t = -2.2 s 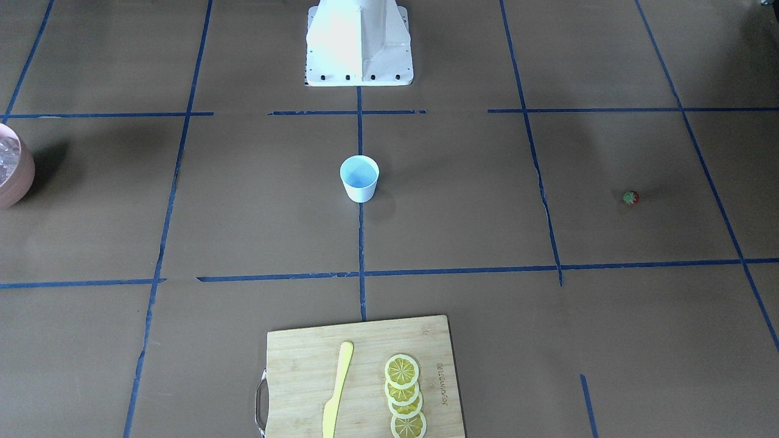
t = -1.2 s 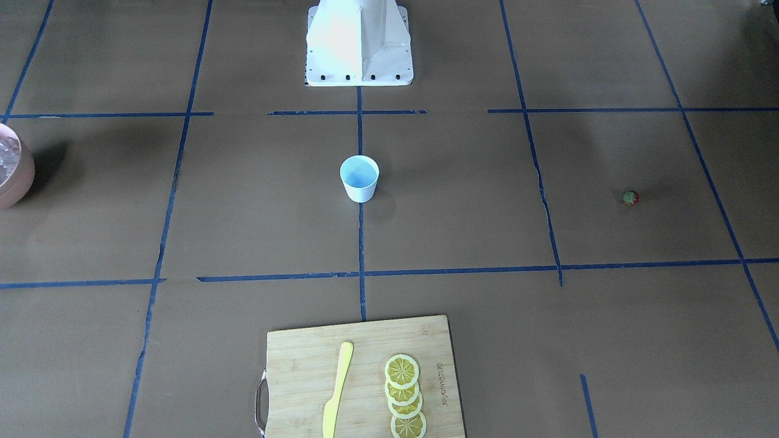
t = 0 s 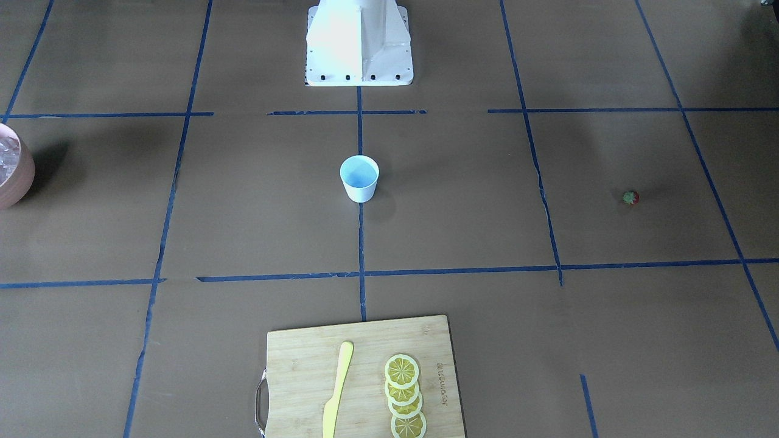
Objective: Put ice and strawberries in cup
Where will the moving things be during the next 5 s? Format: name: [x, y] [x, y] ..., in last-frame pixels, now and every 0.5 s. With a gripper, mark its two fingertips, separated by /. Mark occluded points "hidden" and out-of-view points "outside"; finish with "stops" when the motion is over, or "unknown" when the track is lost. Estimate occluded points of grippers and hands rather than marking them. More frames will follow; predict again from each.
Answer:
clear ice cube: hidden hidden hidden hidden [214, 145] [322, 152] [347, 153] hidden hidden [359, 184] [359, 184]
robot's right gripper: outside outside outside [71, 159]/[55, 164] [229, 145]/[215, 148] [351, 155]/[338, 157] [377, 163]/[366, 164] [372, 168]/[360, 170] [370, 169]/[354, 170] [378, 165]/[339, 168] [309, 152]/[258, 154]

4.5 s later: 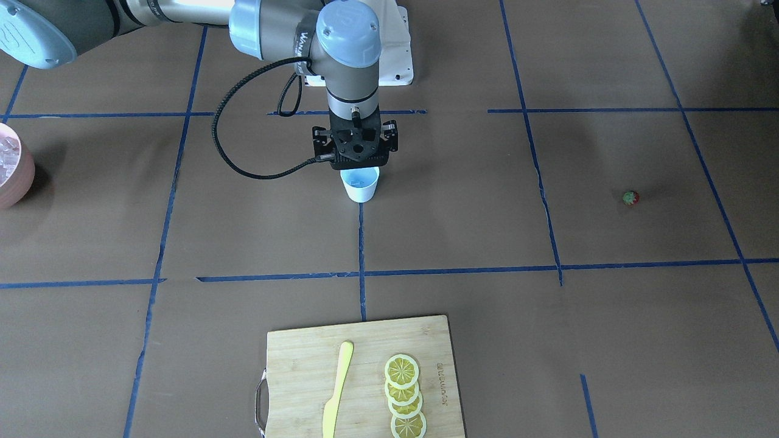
robot's right gripper: [377, 163]/[336, 167] [301, 152]/[249, 153] [181, 151]/[122, 149] [43, 152]/outside outside outside outside outside outside outside outside

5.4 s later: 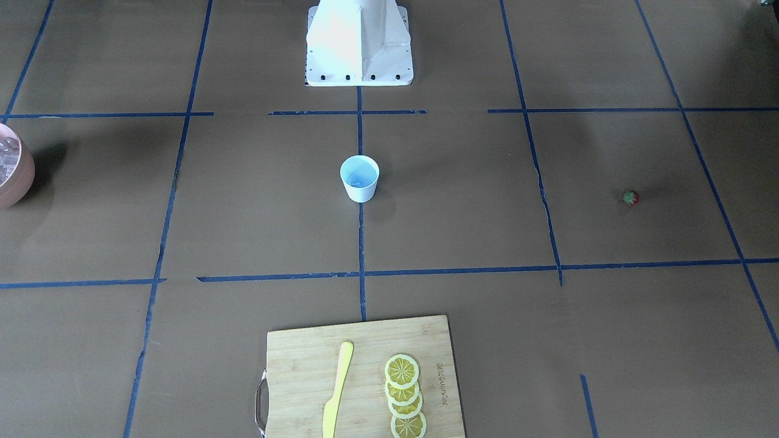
robot's right gripper: outside outside outside outside outside outside [108, 168]/[89, 170] [278, 161]/[262, 161] [351, 166]/[338, 166] [365, 169]/[352, 168] [367, 168]/[352, 167]

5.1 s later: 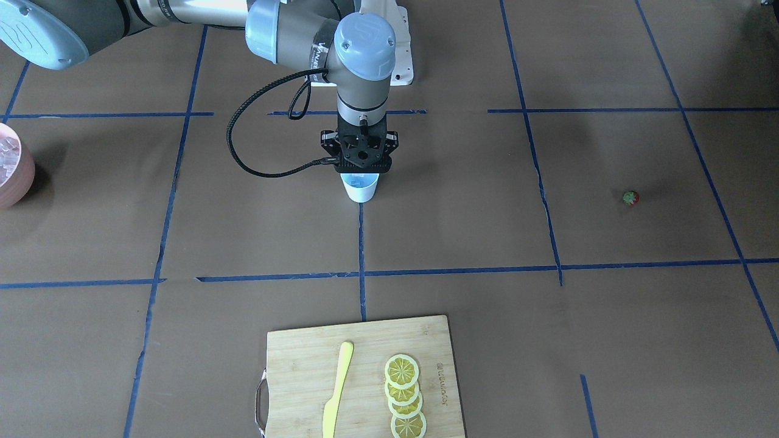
robot's right gripper: [368, 167]/[351, 167] [383, 161]/[340, 160] [352, 142]/[303, 142] [282, 142]/[230, 144] [174, 145]/[123, 150] [49, 149]/outside outside outside outside outside outside

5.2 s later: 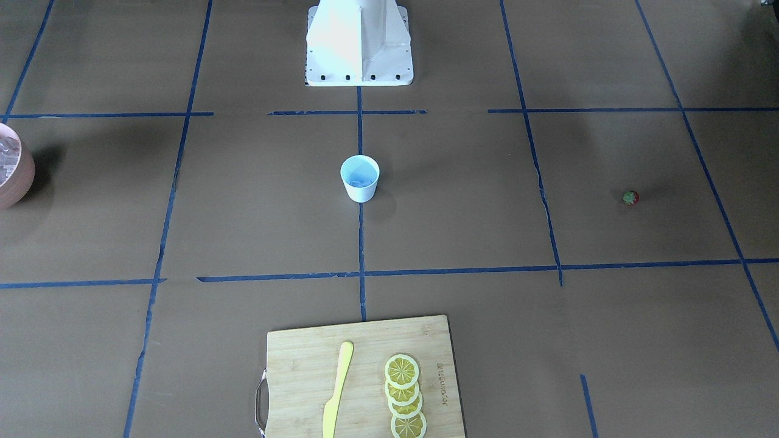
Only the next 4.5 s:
clear ice cube: hidden hidden hidden hidden hidden hidden [308, 148] [344, 156] [354, 166] [359, 177]
robot's right gripper: outside outside outside outside [115, 153]/[100, 156] [262, 147]/[249, 148] [339, 148]/[326, 149] [361, 164]/[349, 165] [366, 168]/[354, 169] [379, 163]/[346, 165]

